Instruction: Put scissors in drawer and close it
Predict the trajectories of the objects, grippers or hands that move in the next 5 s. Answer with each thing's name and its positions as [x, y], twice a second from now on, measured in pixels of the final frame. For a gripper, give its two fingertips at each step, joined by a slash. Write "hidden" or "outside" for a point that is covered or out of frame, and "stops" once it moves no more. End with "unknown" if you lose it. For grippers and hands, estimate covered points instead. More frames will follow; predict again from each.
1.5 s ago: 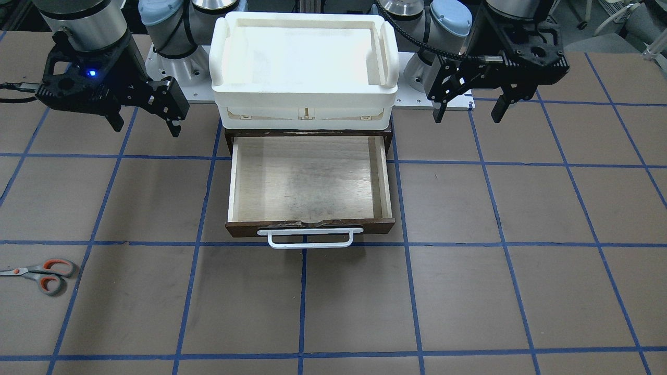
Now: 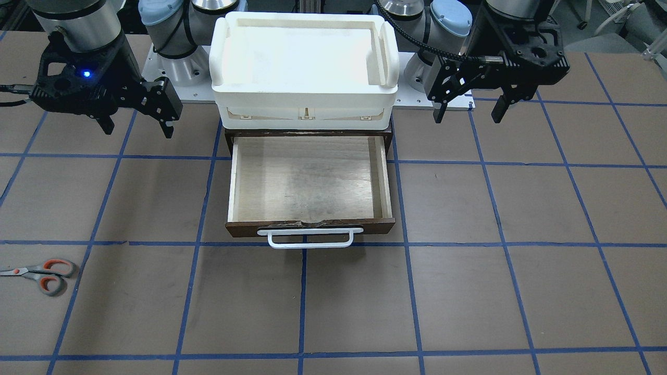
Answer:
robot's right gripper: [165, 128]/[108, 122] [126, 130]/[65, 134] [53, 139]/outside outside outside [2, 211]/outside [10, 224]/outside [14, 227]/[6, 265] [16, 228]/[9, 264] [17, 229]/[11, 261] [10, 238]/[8, 250]

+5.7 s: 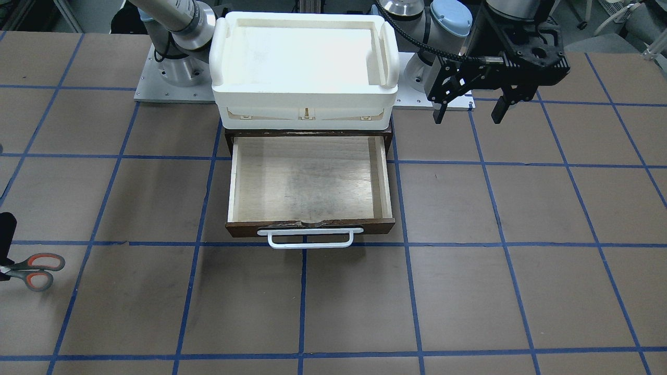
scissors with orange-grey handles: [20, 271] [71, 253] [123, 235] [175, 219] [228, 204] [281, 190] [313, 184] [323, 188] [327, 191] stops
robot's right gripper: outside [7, 225]/[5, 239] [100, 214]/[100, 227] [192, 194]/[193, 207] [253, 172]/[255, 184] [291, 163]/[293, 175] [306, 165]/[307, 176] [307, 167]/[307, 178] [311, 159]/[309, 185] [314, 159]/[295, 194] [281, 169]/[238, 192]

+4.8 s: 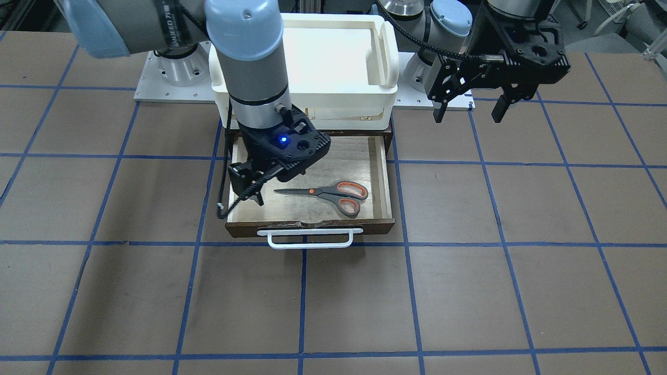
scissors with orange-grey handles: [328, 196] [328, 196] [328, 196] [328, 196] [328, 196] [328, 196] [328, 196] [328, 191] [327, 179] hidden hidden
wooden drawer with white handle: [310, 187] [310, 187] [310, 187] [310, 187] [310, 187] [310, 187] [310, 187] [310, 182] [310, 168] [309, 153] [309, 139]
robot's left gripper: [478, 131]/[430, 130] [476, 133]/[428, 131] [452, 161]/[405, 165] [399, 207]/[353, 210] [357, 243]/[312, 245] [339, 260]/[296, 259] [327, 257]/[287, 256] [330, 226]/[290, 226] [329, 191]/[290, 192] [333, 160]/[295, 160] [333, 155]/[295, 155]
robot's right gripper: [294, 166]/[259, 194] [245, 174]/[193, 185] [190, 167]/[135, 166] [182, 164]/[127, 160] [178, 159]/[122, 152] [176, 155]/[120, 148] stops

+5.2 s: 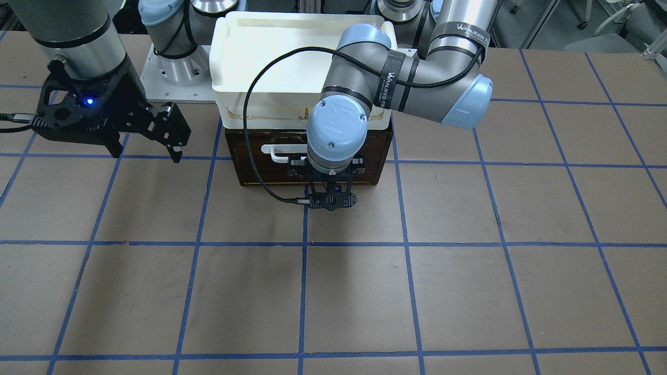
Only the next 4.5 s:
robot's left gripper: [334, 169]/[294, 169] [354, 172]/[308, 171] [391, 130]/[341, 128] [418, 114]/[368, 115] [420, 113]/[370, 114] [421, 112]/[372, 112] [419, 112]/[369, 111] [418, 116]/[369, 112] [416, 124]/[367, 120] [416, 129]/[368, 126]
robot's right gripper: [175, 155]/[119, 147] [175, 155]/[119, 147] [174, 155]/[118, 147] [172, 155]/[116, 147] [163, 155]/[106, 146] [161, 156]/[103, 146] [175, 152]/[119, 145] [177, 152]/[121, 144] stops

